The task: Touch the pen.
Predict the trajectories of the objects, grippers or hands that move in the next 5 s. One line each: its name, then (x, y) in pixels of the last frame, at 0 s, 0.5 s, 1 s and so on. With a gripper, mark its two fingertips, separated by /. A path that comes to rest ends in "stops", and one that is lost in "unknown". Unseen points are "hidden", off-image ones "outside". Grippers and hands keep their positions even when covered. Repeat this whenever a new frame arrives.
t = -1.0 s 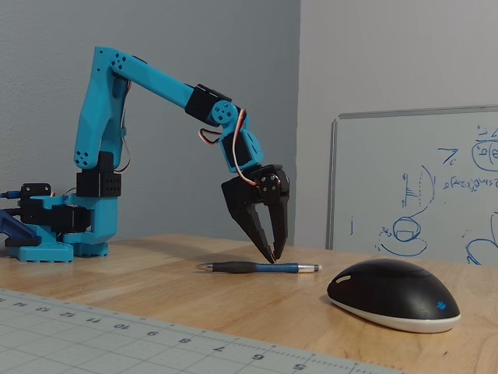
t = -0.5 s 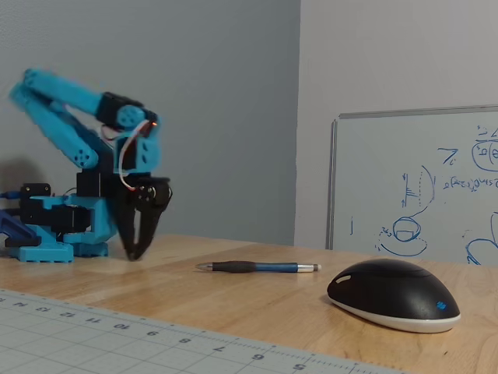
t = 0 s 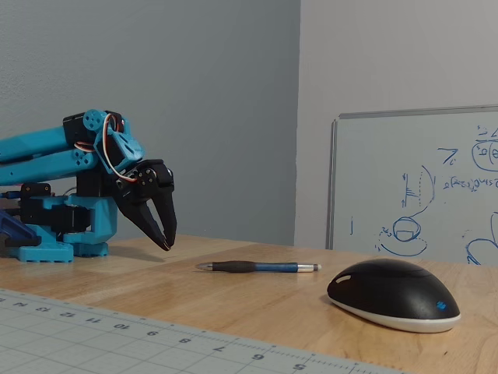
gripper: (170, 249)/(170, 249) (194, 230)/(195, 230) (249, 220)/(249, 219) (270, 259)/(271, 259) (266, 269)/(267, 269) (270, 262)/(270, 262) (263, 254)/(263, 254) (255, 255)/(256, 255) (256, 257)/(256, 257) (256, 262)/(256, 262) (255, 265)/(255, 265)

